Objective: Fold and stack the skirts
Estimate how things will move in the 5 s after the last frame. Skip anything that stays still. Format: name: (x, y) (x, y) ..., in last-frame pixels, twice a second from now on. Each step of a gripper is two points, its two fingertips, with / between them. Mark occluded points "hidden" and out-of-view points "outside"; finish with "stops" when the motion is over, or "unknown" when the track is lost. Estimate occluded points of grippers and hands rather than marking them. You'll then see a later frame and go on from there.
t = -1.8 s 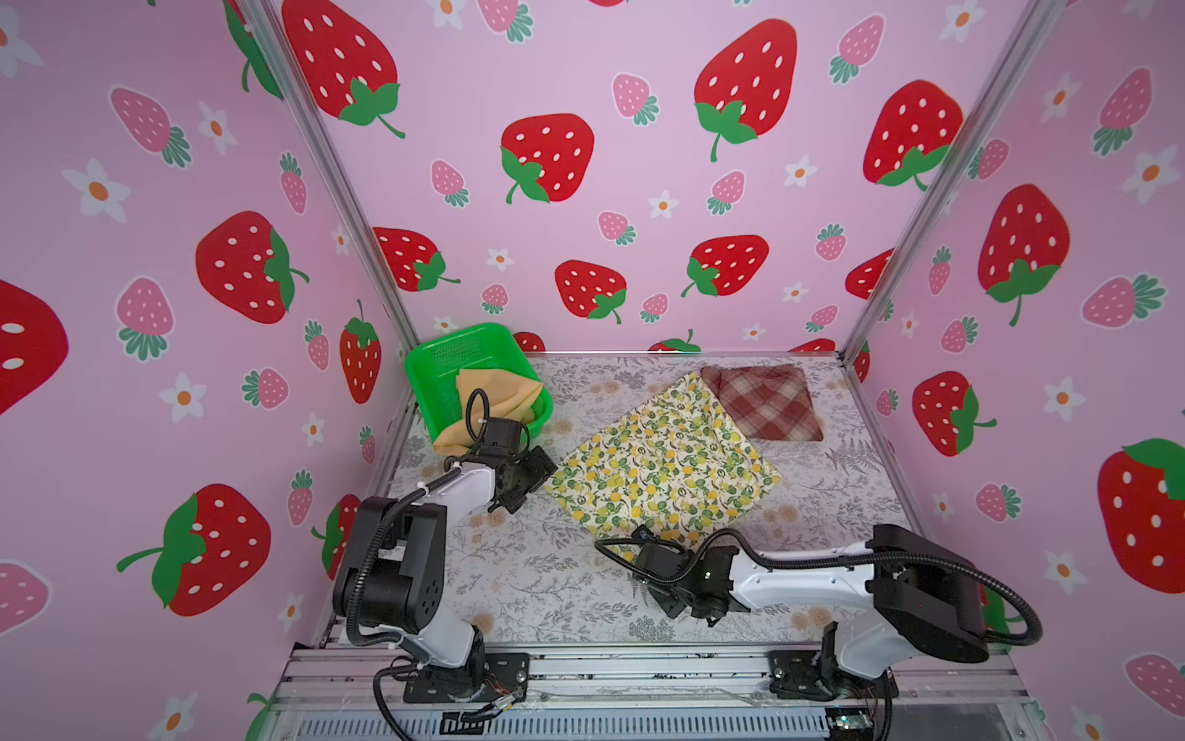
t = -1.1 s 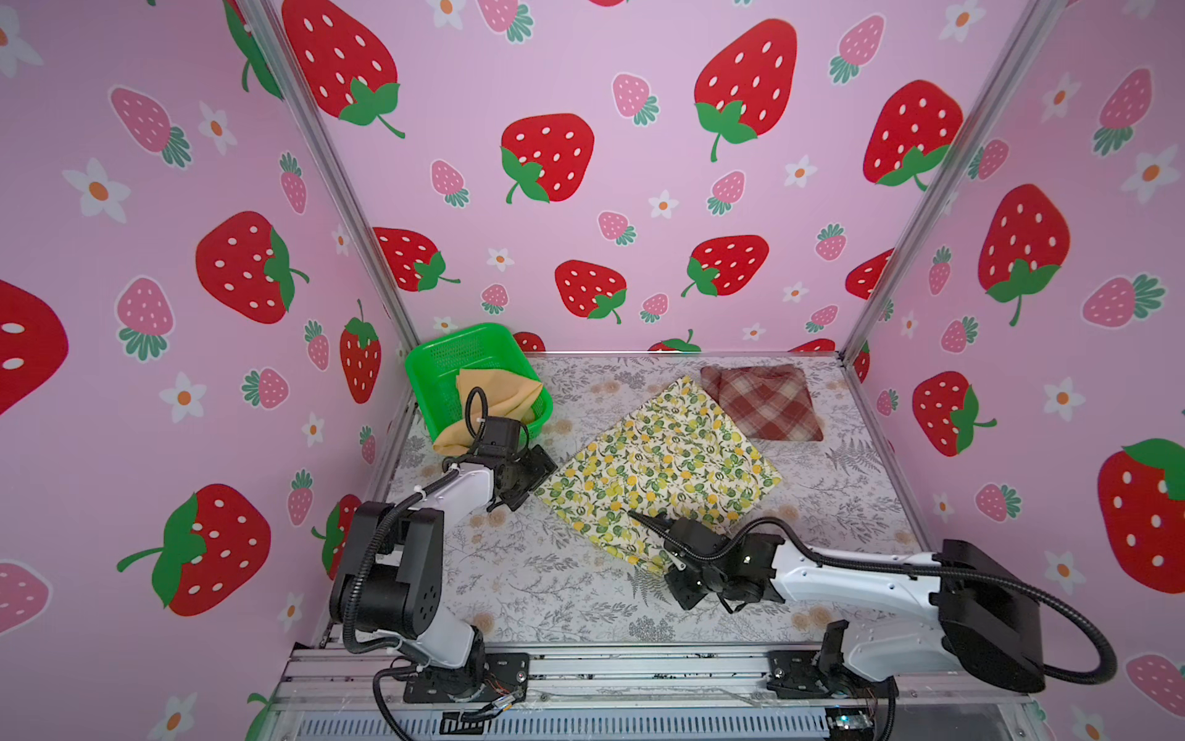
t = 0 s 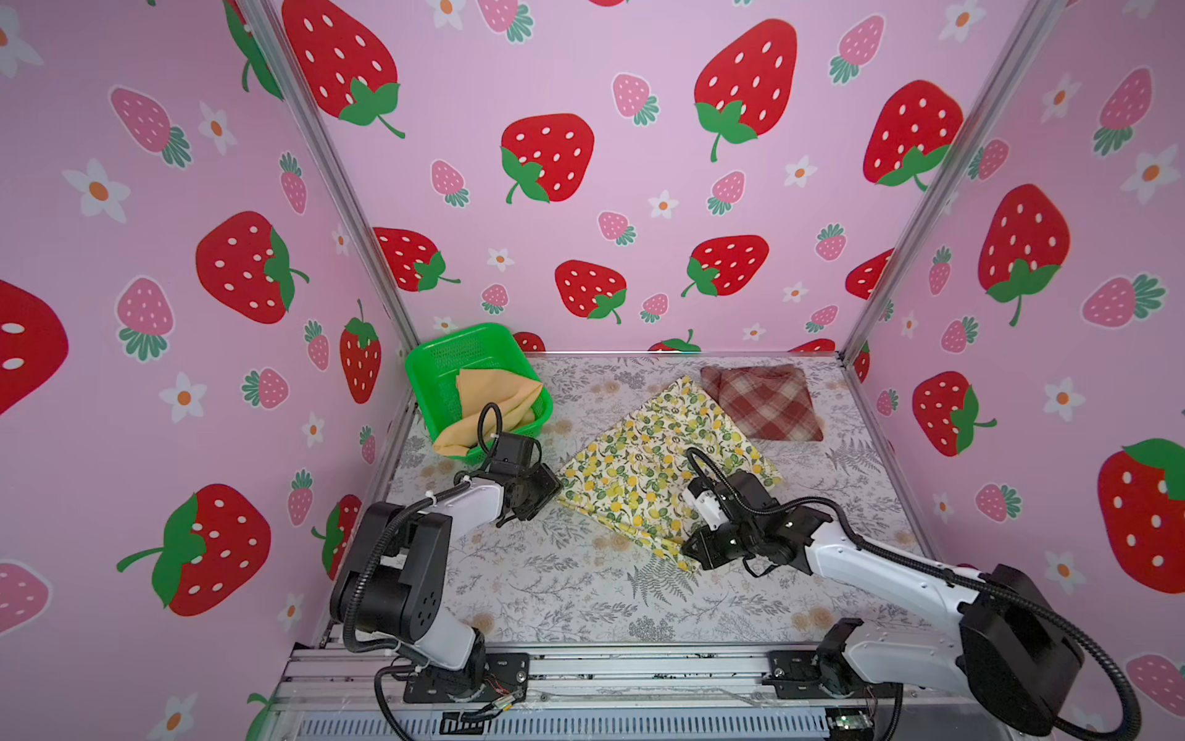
lemon print skirt: (667, 471) (648, 477) (631, 483) (624, 481) stops
robot's left gripper: (547, 495)/(563, 479) (554, 485)/(555, 485) (529, 475)/(529, 475) (532, 448)/(532, 447) (571, 408)/(571, 408) (593, 397)/(594, 397) (608, 398)/(608, 398) (607, 401)/(607, 401) (603, 408)/(615, 399) (590, 420)/(622, 398) (570, 456)/(603, 437)
robot's right gripper: (682, 547)/(684, 547) (681, 552)/(683, 551) (655, 566)/(657, 564) (653, 551)/(655, 550) (681, 505)/(683, 505) (697, 496)/(699, 496) (706, 490)/(708, 490) (708, 491)/(711, 492) (707, 482)/(716, 484) (672, 487)/(702, 487) (658, 505)/(688, 507)

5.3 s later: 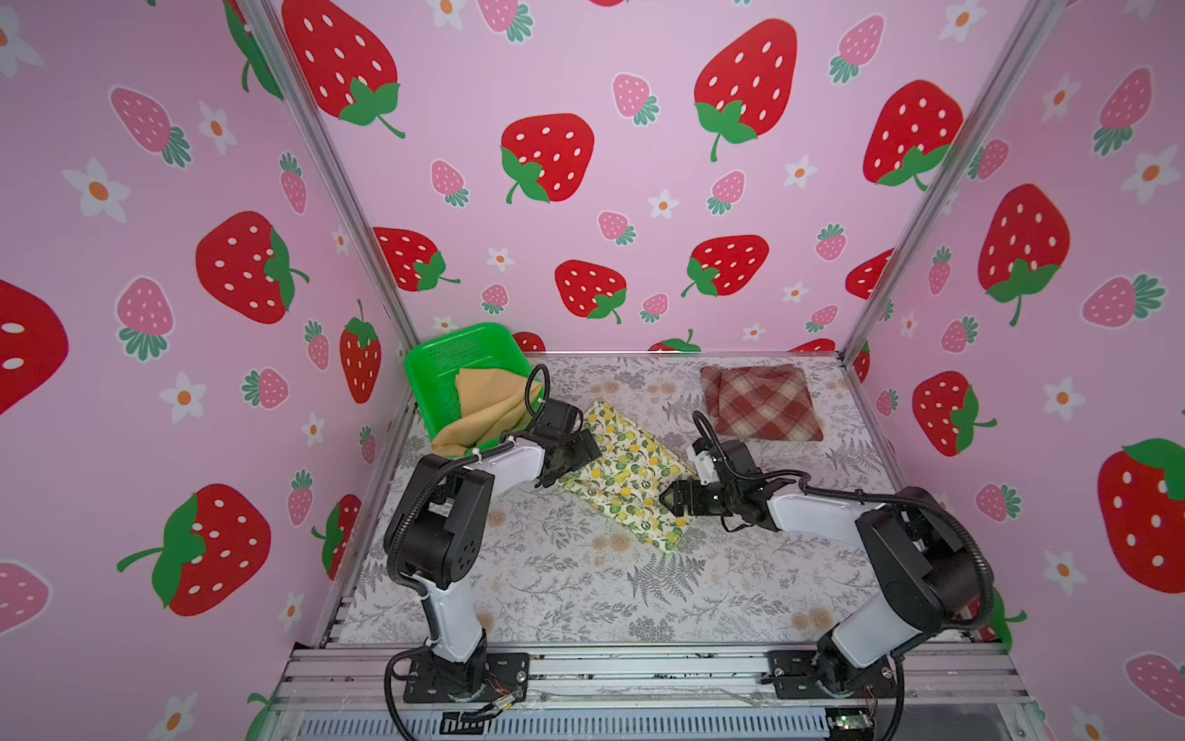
lemon print skirt: (622, 476) (631, 476) (632, 475) (634, 474) (637, 483) (639, 487) stops
robot's left gripper: (563, 467)/(596, 446) (575, 496)/(607, 473) (568, 493)/(599, 468) (560, 498)/(590, 473) (569, 515)/(599, 491) (578, 477)/(612, 456) (600, 478)/(635, 461) stops
robot's right gripper: (662, 494)/(692, 496) (673, 470)/(708, 471) (651, 507)/(686, 503) (663, 527)/(698, 525) (676, 511)/(712, 512) (689, 479)/(726, 483) (702, 480)/(732, 485) (698, 478)/(717, 481) (707, 478)/(719, 481) stops

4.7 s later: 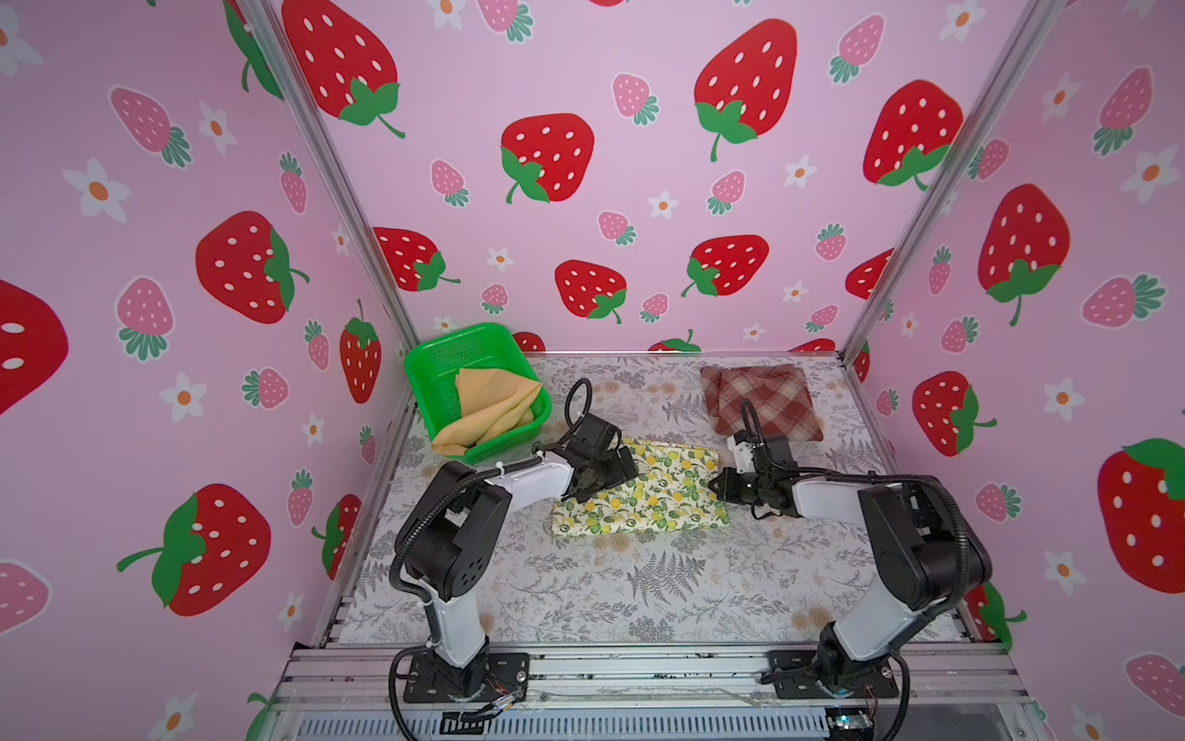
lemon print skirt: (641, 489) (652, 485) (668, 478) (670, 475) (670, 473) (670, 472) (666, 472) (665, 472) (659, 472) (652, 471) (646, 469)
robot's left gripper: (603, 483)/(637, 465) (612, 473)/(647, 456) (671, 479)/(705, 465) (690, 494)/(719, 476) (688, 505)/(717, 487) (694, 505)/(722, 488) (662, 475)/(690, 456) (595, 474)/(628, 457) (593, 484)/(627, 468) (596, 482)/(629, 467) (604, 481)/(635, 465)
robot's right gripper: (710, 482)/(711, 483) (720, 467)/(722, 467) (732, 455)/(734, 455) (733, 454)/(735, 454) (733, 450)/(735, 450) (726, 443)/(727, 444) (720, 444)/(722, 445) (720, 440)/(722, 440) (707, 442)/(709, 442) (682, 438)/(684, 439) (655, 442)/(657, 443)

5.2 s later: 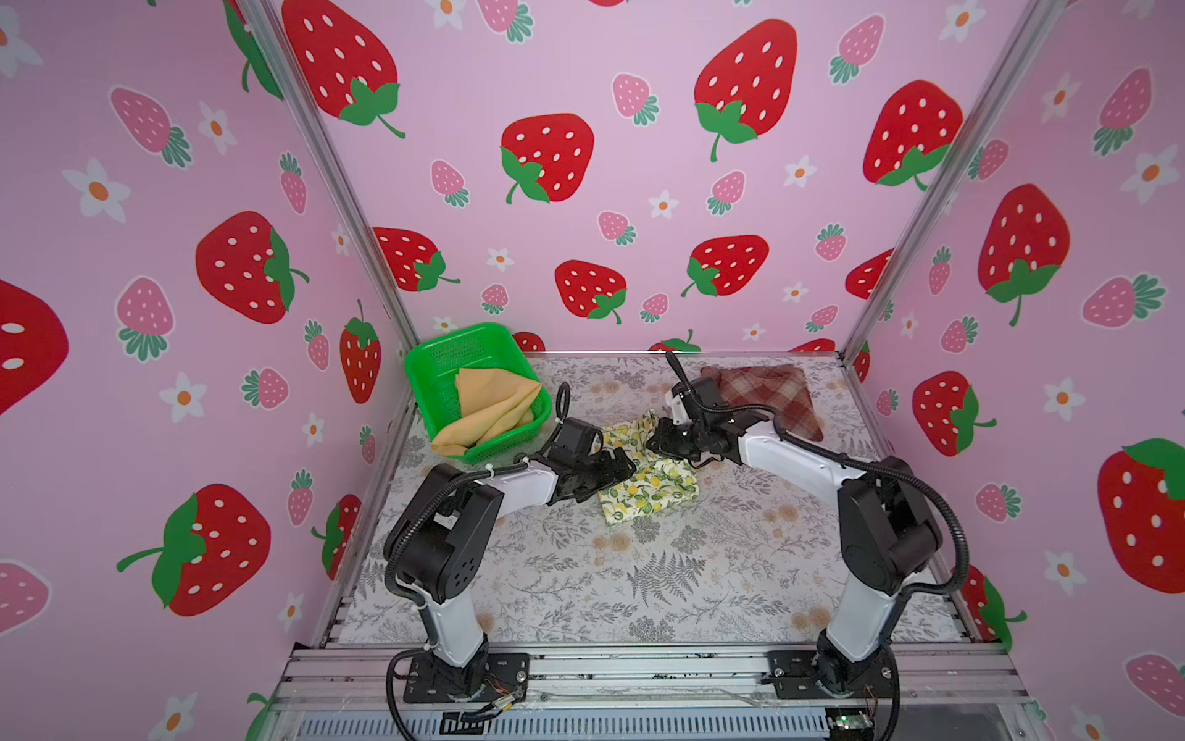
lemon print skirt: (644, 469) (642, 469) (639, 469) (637, 469) (636, 468) (635, 467) (635, 469) (635, 472) (632, 477) (628, 479) (623, 481)
robot's left gripper: (606, 481)/(637, 465) (611, 479)/(640, 464) (611, 480)/(640, 465) (605, 490)/(634, 475) (597, 495)/(627, 480) (583, 497)/(616, 481) (581, 495)/(615, 479) (578, 497)/(612, 480) (577, 497)/(611, 480) (569, 495)/(603, 478) (569, 487)/(602, 468)
robot's right gripper: (647, 442)/(649, 443) (634, 442)/(636, 443) (625, 446)/(630, 449) (611, 440)/(624, 453) (607, 386)/(629, 405) (633, 420)/(660, 434) (636, 437)/(661, 450) (623, 454)/(648, 465) (616, 476)/(640, 486) (601, 507)/(623, 516) (609, 474)/(628, 483)

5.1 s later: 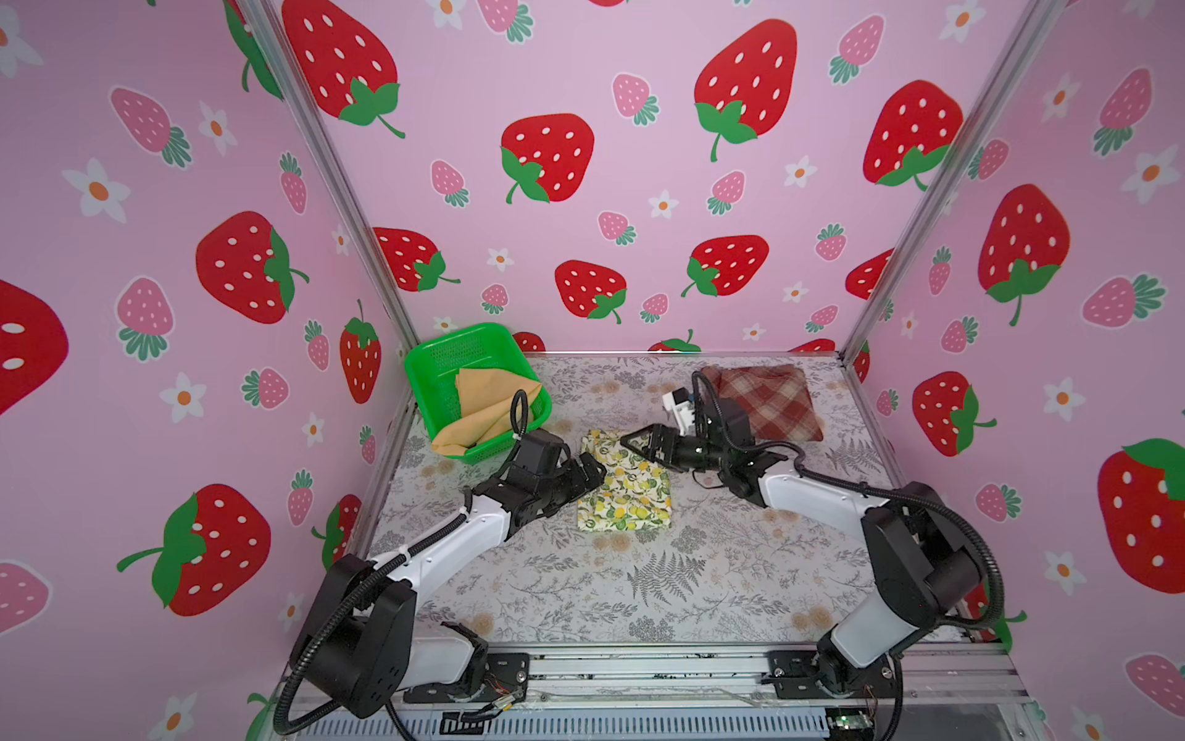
lemon print skirt: (622, 482) (624, 483) (627, 485) (625, 483) (624, 481) (624, 480) (624, 481) (625, 481) (629, 477) (646, 453) (718, 401)
robot's left gripper: (574, 487)/(606, 467) (611, 496)/(642, 475) (617, 498)/(646, 475) (599, 475)/(626, 452) (598, 454)/(628, 433) (595, 490)/(623, 466) (596, 495)/(623, 472) (596, 495)/(623, 472) (597, 494)/(623, 472) (578, 474)/(606, 452) (578, 476)/(605, 452)
robot's right gripper: (623, 443)/(641, 454) (632, 427)/(648, 442) (645, 442)/(662, 457) (649, 479)/(667, 491) (640, 485)/(665, 490) (660, 453)/(693, 452) (656, 470)/(688, 467) (653, 470)/(671, 469) (654, 473)/(656, 473) (673, 433)/(674, 433) (734, 369)/(735, 369)

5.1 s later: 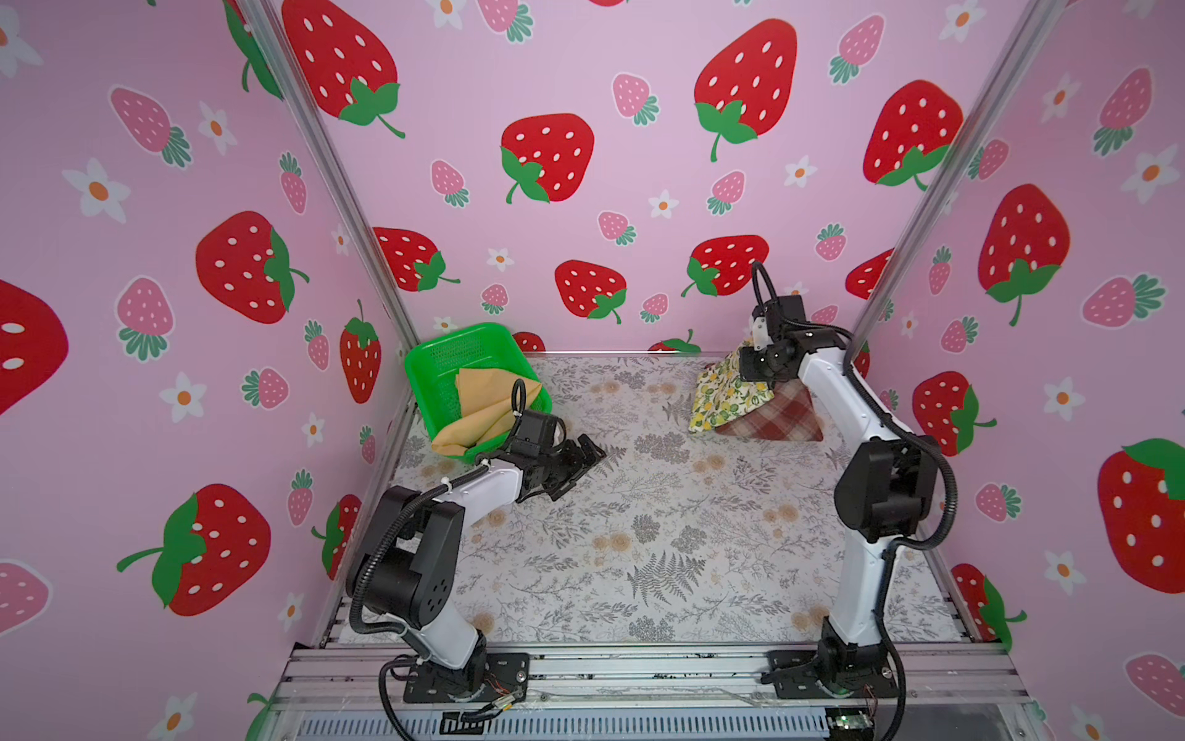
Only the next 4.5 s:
lemon print skirt: (735, 391) (748, 393) (755, 400) stops
robot's left gripper: (579, 476)/(605, 452) (578, 475)/(604, 451) (575, 474)/(601, 450) (564, 455)/(592, 432) (494, 410)/(527, 382) (473, 395)/(513, 381) (489, 392)/(527, 396) (499, 396)/(534, 403) (503, 402)/(537, 407) (512, 401)/(512, 401)
robot's right gripper: (746, 366)/(747, 366) (778, 369)/(779, 369) (791, 373)/(792, 373) (789, 381)/(817, 386) (759, 356)/(800, 365) (706, 389)/(744, 393) (700, 404)/(737, 407) (698, 413)/(735, 417) stops

